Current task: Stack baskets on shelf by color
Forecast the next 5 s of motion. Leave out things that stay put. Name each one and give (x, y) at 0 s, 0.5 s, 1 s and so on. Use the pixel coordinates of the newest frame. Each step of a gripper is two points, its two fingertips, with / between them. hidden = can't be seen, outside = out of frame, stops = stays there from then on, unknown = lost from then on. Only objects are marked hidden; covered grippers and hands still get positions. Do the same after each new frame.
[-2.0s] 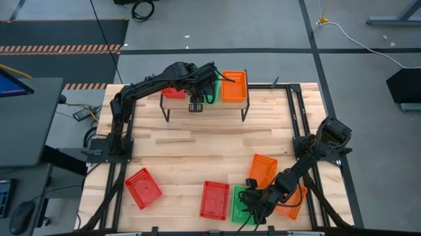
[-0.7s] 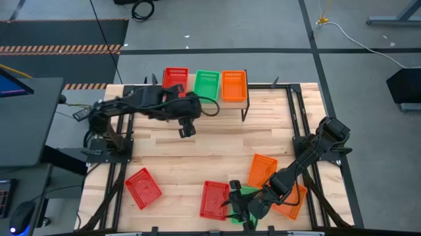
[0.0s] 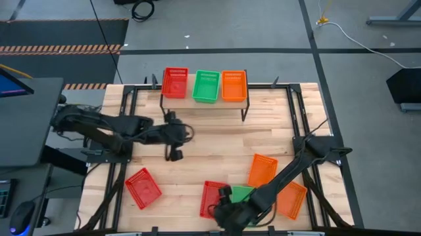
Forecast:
red plastic basket: (214, 200) (216, 193) (217, 186) (207, 154) (196, 123) (186, 92) (180, 68) (179, 69) (179, 70) (179, 69) (181, 77)
robot's left gripper: (190, 134)/(191, 138) (179, 139)/(179, 142) (177, 151)/(176, 153) (178, 164)/(178, 166) (173, 172)/(173, 175) (182, 168)/(183, 170) (186, 163)/(187, 166) (187, 165)/(188, 167) (182, 158)/(182, 161) (179, 160)/(180, 163) (178, 164)/(178, 167)
robot's right gripper: (217, 219)/(215, 209) (213, 221)/(213, 211) (219, 202)/(219, 199) (219, 182)/(219, 181) (209, 145)/(209, 145) (191, 110)/(191, 109) (182, 86)/(182, 86) (180, 90)/(180, 90) (183, 83)/(183, 83) (181, 84)/(181, 83) (183, 88)/(183, 86)

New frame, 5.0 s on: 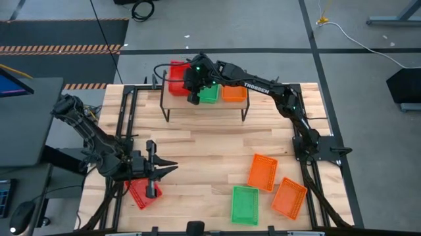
red plastic basket: (181, 77) (180, 80) (180, 78) (180, 77) (180, 77) (180, 77) (180, 77) (180, 77) (180, 80) (179, 88) (175, 90)
red plastic basket: (180, 81) (180, 81) (180, 79) (180, 79) (180, 79) (180, 79) (180, 79) (180, 79) (180, 82) (179, 90) (175, 91)
robot's right gripper: (183, 88)/(183, 86) (182, 92)/(183, 88) (185, 98)/(186, 94) (183, 101)/(183, 97) (179, 90)/(179, 86) (184, 90)/(183, 83) (184, 93)/(184, 84) (184, 93)/(184, 86) (185, 98)/(185, 92) (182, 105)/(181, 102) (182, 105)/(181, 103)

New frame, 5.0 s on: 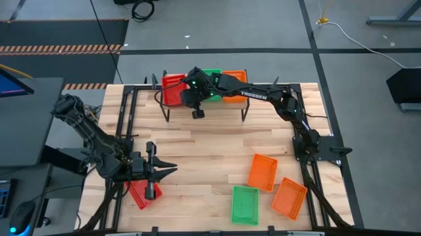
robot's right gripper: (182, 105)/(181, 103) (178, 102)/(178, 99) (181, 98)/(180, 96) (189, 91)/(189, 91) (187, 95)/(187, 95) (185, 95)/(185, 95) (188, 91)/(188, 91) (202, 86)/(202, 85) (197, 89)/(197, 89) (193, 97)/(193, 96) (194, 94)/(194, 94)

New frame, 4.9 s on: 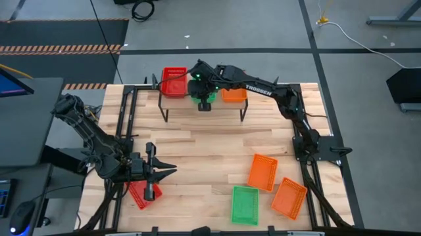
robot's left gripper: (177, 167)/(177, 170) (177, 167)/(177, 170) (177, 167)/(177, 170) (177, 167)/(177, 170) (177, 166)/(177, 169) (180, 160)/(180, 164) (192, 156)/(192, 161) (201, 162)/(199, 167) (199, 167)/(198, 172) stops
robot's right gripper: (193, 95)/(193, 95) (205, 86)/(205, 86) (227, 101)/(227, 99) (224, 131)/(224, 127) (247, 160)/(248, 152) (261, 184)/(264, 176) (266, 193)/(269, 185) (270, 191)/(272, 183) (266, 193)/(268, 185) (266, 192)/(267, 185) (271, 182)/(271, 182)

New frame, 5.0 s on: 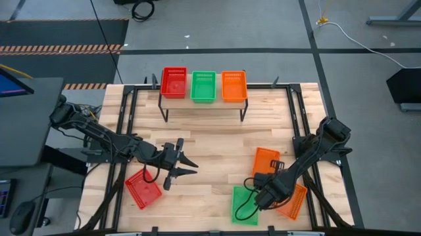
orange plastic basket: (265, 167) (247, 142) (239, 96) (236, 75) (235, 78) (234, 81) stops
robot's left gripper: (199, 167)/(197, 172) (199, 167)/(197, 172) (199, 168)/(197, 172) (202, 169)/(201, 174) (203, 168)/(202, 173) (203, 166)/(203, 171) (203, 166)/(202, 171) (202, 162)/(201, 167) (203, 149)/(203, 154) (192, 183)/(190, 188) (176, 203)/(174, 207)
robot's right gripper: (271, 182)/(271, 182) (255, 159)/(255, 159) (247, 115)/(247, 114) (245, 93)/(245, 93) (242, 92)/(242, 92) (241, 95)/(241, 93) (240, 104)/(241, 96) (244, 146)/(243, 138) (246, 184)/(245, 176) (248, 211)/(247, 202) (249, 228)/(248, 219)

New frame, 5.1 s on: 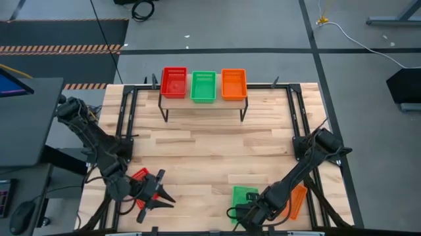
green plastic basket: (245, 205) (245, 206) (248, 206) (242, 200) (231, 158) (225, 126) (221, 97) (211, 81) (205, 75) (205, 81) (205, 85)
robot's left gripper: (176, 203)/(174, 207) (181, 197)/(179, 201) (189, 185)/(189, 189) (191, 187)/(190, 191) (193, 184)/(192, 188) (195, 178)/(195, 182) (198, 155)/(198, 159) (197, 142)/(198, 146) (197, 146)/(197, 150) (196, 150)/(196, 154) (195, 153)/(196, 157)
robot's right gripper: (249, 230)/(249, 221) (250, 232)/(249, 223) (250, 229)/(250, 220) (247, 216)/(247, 215) (236, 178)/(235, 178) (224, 137)/(224, 137) (221, 115)/(221, 115) (212, 101)/(212, 101) (205, 90)/(205, 90) (205, 95)/(205, 94) (209, 105)/(209, 99)

